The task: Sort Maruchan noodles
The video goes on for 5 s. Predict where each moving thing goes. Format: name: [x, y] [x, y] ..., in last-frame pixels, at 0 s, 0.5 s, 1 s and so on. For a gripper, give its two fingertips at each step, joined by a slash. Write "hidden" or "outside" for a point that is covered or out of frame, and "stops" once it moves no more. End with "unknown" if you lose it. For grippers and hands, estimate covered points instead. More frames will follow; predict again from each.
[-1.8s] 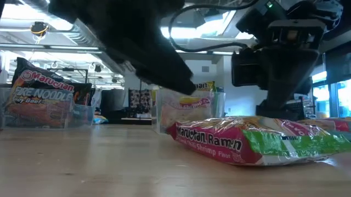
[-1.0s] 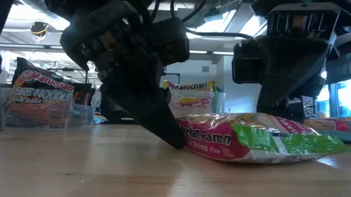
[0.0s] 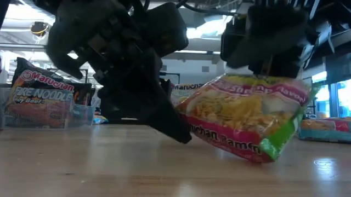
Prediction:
lime chili shrimp ramen packet: [244, 116] [236, 84] [228, 51] [217, 55] [205, 68] [195, 81] [192, 94] [194, 102] [192, 104] stops
robot's left gripper: [193, 138]/[191, 138] [198, 133]/[197, 132] [131, 100]/[115, 96] [105, 78]/[81, 65] [113, 70]/[90, 55] [116, 68]/[94, 54] [117, 70]/[96, 56] [116, 71]/[95, 57] [116, 70]/[95, 55] [166, 68]/[166, 59] [149, 65]/[156, 63]
robot's right gripper: [223, 68]/[221, 116] [221, 96]/[222, 117] [221, 53]/[218, 71] [186, 24]/[186, 29] [189, 59]/[188, 62] [190, 83]/[188, 84] [188, 95]/[187, 96] [188, 99]/[186, 100] [190, 61]/[186, 70] [223, 43]/[216, 50] [218, 30]/[215, 31]

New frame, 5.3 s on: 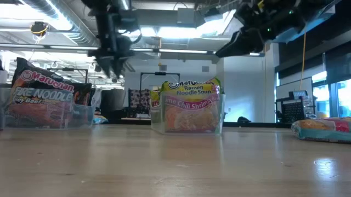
robot's left gripper: [110, 77]/[118, 78] [84, 101]/[93, 104] [83, 107]/[90, 111] [96, 99]/[100, 101] [112, 109]/[112, 109] [96, 113]/[96, 113] [95, 114]/[95, 114] [108, 121]/[108, 121] [118, 109]/[120, 109] [100, 116]/[105, 120] [94, 112]/[98, 116]

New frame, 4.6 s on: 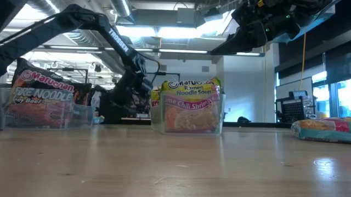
lime chili shrimp ramen packet: [191, 106] [191, 106] [191, 106] [195, 106] [212, 106] [222, 105] [223, 104] [218, 104] [214, 104] [176, 105] [169, 105]
clear plastic bin of shrimp ramen: [188, 113] [188, 113] [188, 113] [190, 113] [201, 114] [206, 114] [207, 114] [205, 114] [202, 113] [173, 113] [167, 112]
blue-edged beef ramen packet: [89, 119] [94, 119] [98, 118] [104, 118] [114, 114] [118, 108] [114, 108] [104, 113] [94, 118] [90, 125] [104, 120]
robot's left gripper: [98, 115]/[102, 118] [95, 112]/[97, 115] [96, 114]/[96, 114] [117, 113]/[117, 113] [127, 103]/[127, 103] [129, 87]/[129, 87] [125, 81]/[125, 81] [115, 75]/[115, 75] [106, 97]/[106, 97] [115, 118]/[115, 118] [127, 109]/[127, 109]
robot's right gripper: [214, 52]/[211, 54] [214, 52]/[211, 54] [214, 52]/[211, 54] [214, 52]/[211, 54] [214, 52]/[211, 54] [214, 52]/[211, 54] [238, 69]/[233, 76] [280, 94]/[265, 97] [261, 111]/[256, 111] [212, 104]/[214, 105] [204, 104]/[205, 105]

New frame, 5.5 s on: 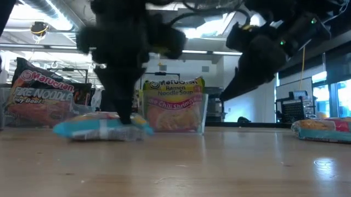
blue-edged beef ramen packet: [103, 126] [145, 130] [162, 131] [164, 131] [168, 131] [161, 120] [158, 108] [158, 108] [148, 98] [148, 93] [151, 90]
robot's left gripper: [127, 123]/[127, 123] [196, 107]/[196, 107] [175, 93]/[175, 91] [106, 119]/[91, 126] [118, 150]/[105, 161] [116, 153]/[103, 165] [123, 145]/[111, 158] [132, 134]/[122, 146] [115, 37]/[103, 35] [143, 23]/[141, 16] [156, 42]/[160, 22]
robot's right gripper: [220, 100]/[220, 101] [243, 87]/[240, 89] [235, 59]/[230, 67] [215, 83]/[214, 108] [185, 119]/[193, 141] [170, 112]/[176, 135] [155, 67]/[159, 103] [159, 90]/[162, 105] [164, 94]/[164, 102] [164, 92]/[163, 97] [167, 96]/[167, 97]

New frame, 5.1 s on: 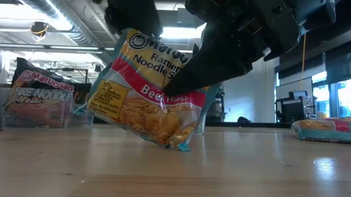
blue-edged beef ramen packet: [151, 90] [150, 90] [136, 92] hidden hidden hidden hidden [5, 72] [18, 90] [28, 98] [34, 100]
dark grey plastic bin: hidden hidden hidden hidden hidden hidden hidden hidden [16, 106] [26, 106] [31, 106]
robot's left gripper: [157, 53]/[161, 37] [157, 71]/[159, 62] [145, 67]/[144, 62] [38, 7]/outside outside outside outside outside [3, 66]/outside [5, 78]/outside [27, 75]/[20, 78]
robot's right gripper: [167, 96]/[167, 97] [166, 95]/[166, 96] [170, 92]/[169, 94] [249, 18]/[215, 32] [261, 13]/[219, 29] [260, 18]/[219, 34] [258, 16]/[217, 31] [258, 16]/[217, 31] [258, 16]/[217, 31] [258, 16]/[217, 31] [257, 12]/[216, 28]

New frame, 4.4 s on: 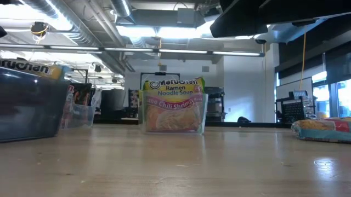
blue-edged beef ramen packet: [26, 97] [33, 100] [38, 101] stops
dark grey plastic bin: [25, 106] [30, 106] [33, 106] [35, 106] stops
blue-edged beef ramen packet: [327, 130] [327, 130] [327, 130] [327, 130] [327, 130] [327, 130] [327, 130] [324, 130] [313, 131] [296, 134] [279, 136]
robot's left gripper: [7, 76]/outside [23, 76]/[16, 78] [30, 77]/[24, 80] [37, 65]/[34, 67] [63, 7]/outside [99, 40]/[93, 30] [169, 55]/[169, 47] [175, 60]/[176, 56] [170, 56]/[171, 49] [171, 68]/[172, 62] [177, 77]/[179, 73]
robot's right gripper: [258, 16]/[217, 31] [257, 12]/[216, 28] [257, 13]/[216, 28] [257, 13]/[216, 29] outside/[212, 20] [266, 22]/[246, 36] [336, 83]/[341, 81] [328, 114]/[341, 117] [309, 116]/[311, 119] [276, 122]/[270, 125] [279, 65]/[259, 79]

